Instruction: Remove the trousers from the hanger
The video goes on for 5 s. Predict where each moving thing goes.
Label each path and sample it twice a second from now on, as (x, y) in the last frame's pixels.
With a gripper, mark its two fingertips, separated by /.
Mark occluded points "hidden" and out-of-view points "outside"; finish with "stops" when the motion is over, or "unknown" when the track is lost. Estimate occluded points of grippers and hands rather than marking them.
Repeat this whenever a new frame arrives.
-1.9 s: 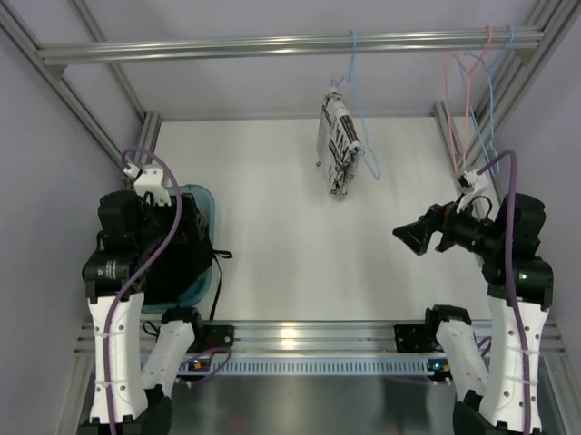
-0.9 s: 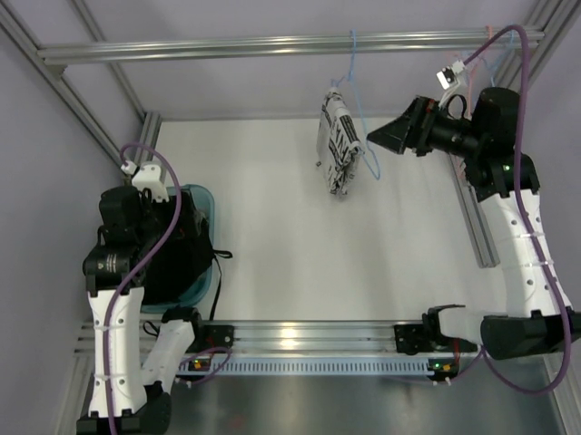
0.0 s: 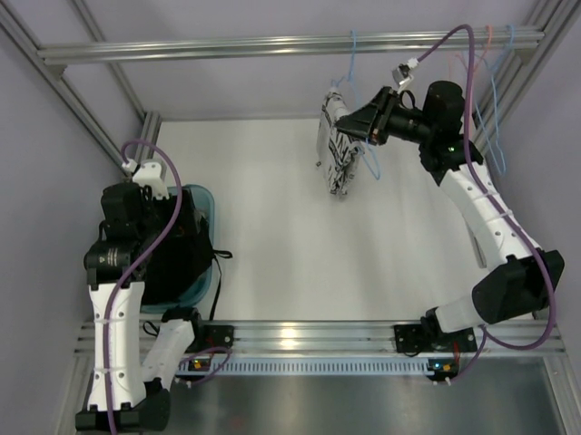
black and white printed trousers: (339, 142) (338, 140) (336, 135) (335, 123) (330, 122) (338, 139) (356, 146) (364, 140) (362, 142) (365, 143) (365, 146)
blue wire hanger: (356, 111) (356, 108) (357, 104) (358, 100) (362, 106) (364, 118) (374, 118) (380, 111) stops
robot's left gripper: (161, 216)/(197, 217) (162, 216)/(198, 217) (164, 215)/(200, 217) (175, 208)/(210, 214) (191, 181)/(222, 196) (263, 156)/(285, 187) (318, 165)/(338, 197) (335, 155)/(358, 181) (343, 149)/(364, 169) (339, 148)/(361, 165) (340, 147)/(364, 165)
robot's right gripper: (335, 123)/(338, 127) (337, 118)/(337, 118) (338, 111)/(338, 111) (338, 111)/(338, 111) (343, 120)/(343, 120) (341, 133)/(341, 133) (351, 121)/(351, 121) (356, 112)/(356, 112) stops

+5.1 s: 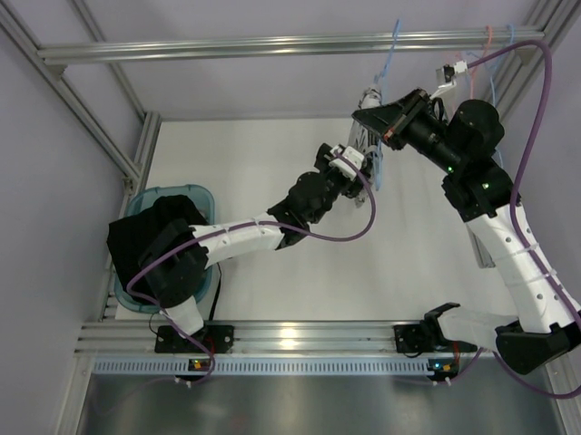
black and white printed trousers: (365, 146) (363, 145) (361, 145) (357, 144) (353, 143) (339, 139) (330, 125) (281, 119) (159, 133) (90, 199) (92, 254)
blue wire hanger: (379, 111) (379, 111) (379, 111) (377, 114) (375, 116) (368, 124) (365, 147) (360, 167) (358, 172) (355, 173) (353, 173)
robot's left gripper: (340, 147)/(364, 165) (335, 154)/(360, 173) (337, 147)/(360, 163) (337, 141)/(361, 157) (349, 144)/(350, 144) (334, 128)/(336, 128) (333, 109)/(334, 110) (304, 56)/(306, 56) (151, 47)/(153, 46) (25, 161)/(27, 160) (47, 231)/(49, 230)
robot's right gripper: (355, 112)/(355, 112) (354, 112)/(354, 112) (354, 112)/(354, 112) (353, 115)/(353, 115) (354, 115)/(354, 115) (354, 133)/(354, 133) (352, 154)/(352, 154) (352, 185)/(352, 185) stops

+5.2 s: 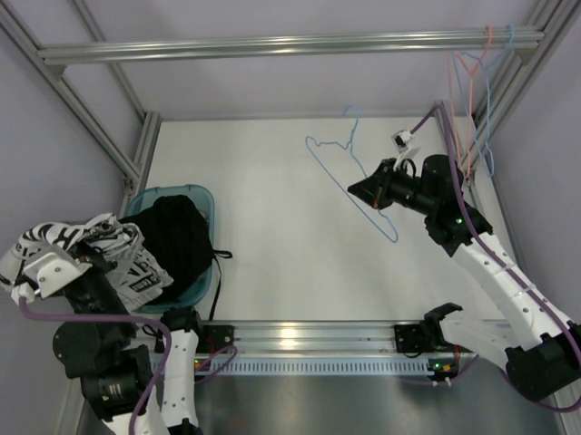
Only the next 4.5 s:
black and white printed trousers: (95, 261) (145, 243) (154, 238) (159, 235) (165, 232) stops
blue wire hanger: (352, 174) (355, 178) (361, 179) (380, 168) (401, 156) (426, 124) (448, 99) (443, 106) stops
robot's left gripper: (61, 228)/(63, 227) (136, 208)/(138, 207) (168, 210)/(181, 212) (160, 190)/(196, 200) (164, 182)/(200, 193) (164, 182)/(201, 194) (165, 185)/(202, 196) (168, 189)/(202, 194) (171, 196)/(203, 198) (179, 190)/(209, 197)
robot's right gripper: (350, 187)/(350, 187) (351, 192)/(351, 192) (358, 194)/(358, 194) (378, 193)/(378, 193) (392, 169)/(392, 169) (419, 116)/(419, 116) (438, 106)/(438, 106) (430, 120)/(435, 122) (428, 124)/(463, 127) (402, 189)/(429, 182)

